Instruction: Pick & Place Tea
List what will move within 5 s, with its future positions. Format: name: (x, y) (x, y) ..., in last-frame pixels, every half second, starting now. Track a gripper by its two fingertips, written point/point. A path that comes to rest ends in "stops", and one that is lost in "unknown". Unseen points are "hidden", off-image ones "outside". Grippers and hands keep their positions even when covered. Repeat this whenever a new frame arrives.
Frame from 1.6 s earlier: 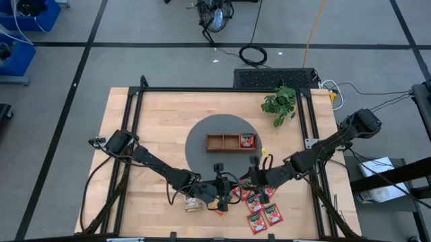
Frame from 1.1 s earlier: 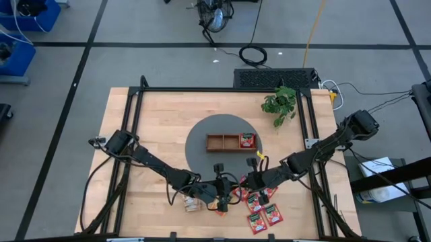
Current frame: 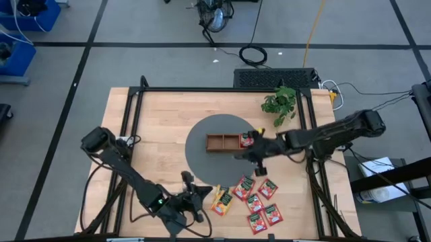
yellow tea packet: (233, 156) (233, 144) (233, 135) stops
robot's left gripper: (214, 187)/(214, 187) (206, 186)/(206, 186) (204, 183)/(205, 184) (204, 183)/(205, 184) (206, 180)/(206, 181) stops
robot's right gripper: (242, 156)/(242, 156) (236, 124)/(236, 124) (235, 134)/(235, 134) (236, 136)/(236, 136) (235, 137)/(235, 137) (234, 139)/(234, 138) (234, 139)/(233, 134) (233, 132)/(233, 126) (232, 127)/(232, 122) (232, 146)/(231, 140) (232, 145)/(231, 139)

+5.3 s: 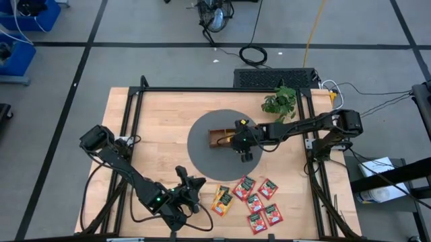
robot's right gripper: (232, 145)/(231, 138) (232, 144)/(231, 137) (232, 144)/(232, 137) (233, 142)/(232, 137) (233, 140)/(233, 139) (233, 135)/(233, 135) (231, 128)/(231, 128) (233, 129)/(233, 129) (234, 151)/(234, 151) (233, 135)/(233, 135) (232, 124)/(232, 124)

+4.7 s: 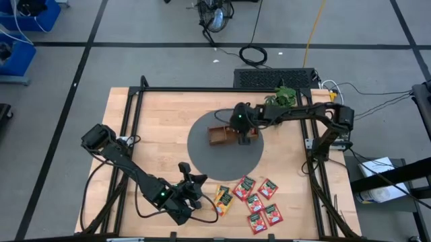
beige tea packet: hidden hidden hidden hidden (193, 201) (193, 201) (194, 202) (199, 203) (203, 204) stops
robot's left gripper: (208, 174)/(208, 176) (208, 174)/(209, 176) (207, 174)/(208, 175) (207, 174)/(208, 175) (196, 191)/(196, 192) (191, 205)/(191, 207) (184, 203)/(185, 204) (188, 200)/(189, 202) (189, 201)/(189, 202) (188, 201)/(189, 202) (185, 199)/(186, 200)
robot's right gripper: (234, 128)/(234, 128) (230, 120)/(230, 120) (234, 133)/(234, 133) (249, 157)/(249, 157) (248, 175)/(248, 175) (215, 189)/(215, 189) (201, 191)/(201, 190) (201, 188)/(199, 184) (201, 188)/(199, 184) (203, 191)/(201, 186) (196, 186)/(195, 182)

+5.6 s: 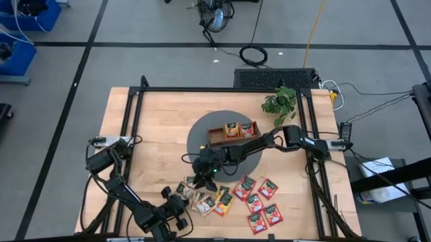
beige tea packet: (185, 191) (185, 191) (185, 191) (185, 191) (185, 190) (186, 189) (200, 184) (223, 182) (227, 176) (231, 170) (233, 165)
robot's left gripper: (185, 199)/(185, 200) (185, 199)/(185, 200) (185, 198)/(186, 199) (187, 196)/(188, 197) (188, 195)/(189, 197) (186, 206)/(187, 207) (183, 204)/(184, 206) (202, 171)/(206, 179) (218, 159)/(222, 171) (221, 164)/(223, 174) (224, 162)/(224, 164)
robot's right gripper: (194, 189)/(193, 185) (194, 192)/(193, 188) (192, 191)/(191, 187) (193, 192)/(192, 189) (191, 190)/(191, 190) (191, 189)/(191, 189) (208, 185)/(208, 185) (229, 179)/(229, 179) (237, 174)/(237, 174) (234, 170)/(234, 170) (231, 166)/(231, 166)

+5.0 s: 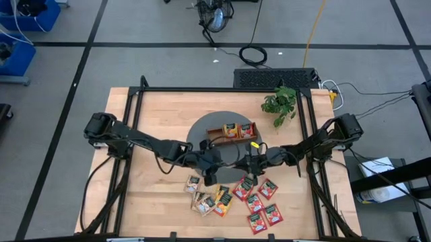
beige tea packet: (233, 165) (227, 154) (223, 146) (219, 137) (217, 132) hidden hidden hidden (215, 132) stops
robot's left gripper: (223, 162)/(224, 165) (218, 150)/(218, 151) (212, 130)/(212, 130) (210, 130)/(210, 131) (210, 131)/(210, 131) (215, 129)/(215, 130) (210, 127)/(211, 132) (211, 136)/(212, 142) (206, 148)/(207, 151) (207, 144)/(207, 145) (207, 142)/(207, 142)
robot's right gripper: (231, 166)/(231, 166) (231, 164)/(231, 161) (236, 170)/(236, 166) (236, 161)/(236, 159) (235, 161)/(235, 159) (236, 160)/(236, 158) (236, 159)/(236, 158) (250, 144)/(250, 142) (267, 133)/(267, 133) (263, 131)/(263, 131) (259, 133)/(259, 133)

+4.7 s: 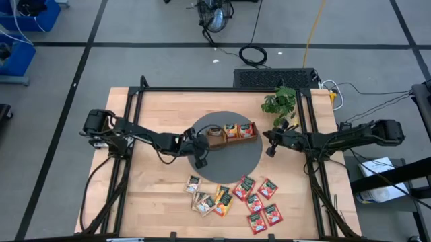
yellow tea packet: (230, 131) (230, 131) (231, 134) (232, 137) (232, 140) (231, 140) stops
wooden three-compartment tray: (232, 135) (232, 135) (232, 138) (233, 141) (234, 144) (232, 144) stops
beige tea packet: (215, 132) (215, 132) (215, 136) (216, 139) (217, 143) (215, 141) (214, 140) stops
robot's left gripper: (207, 146)/(207, 147) (206, 141)/(206, 141) (205, 138)/(205, 138) (210, 153)/(211, 153) (213, 154)/(213, 154) (206, 148)/(206, 150) (203, 153)/(203, 156) (205, 152)/(205, 152) (205, 145)/(205, 145) (204, 143)/(204, 144) (197, 153)/(198, 155)
robot's right gripper: (262, 132)/(262, 132) (257, 133)/(257, 133) (254, 137)/(254, 137) (254, 136)/(254, 136) (258, 139)/(258, 139) (256, 142)/(256, 142) (256, 141)/(256, 141) (257, 140)/(257, 140) (254, 145)/(254, 145) (254, 148)/(254, 148) (257, 151)/(257, 151)

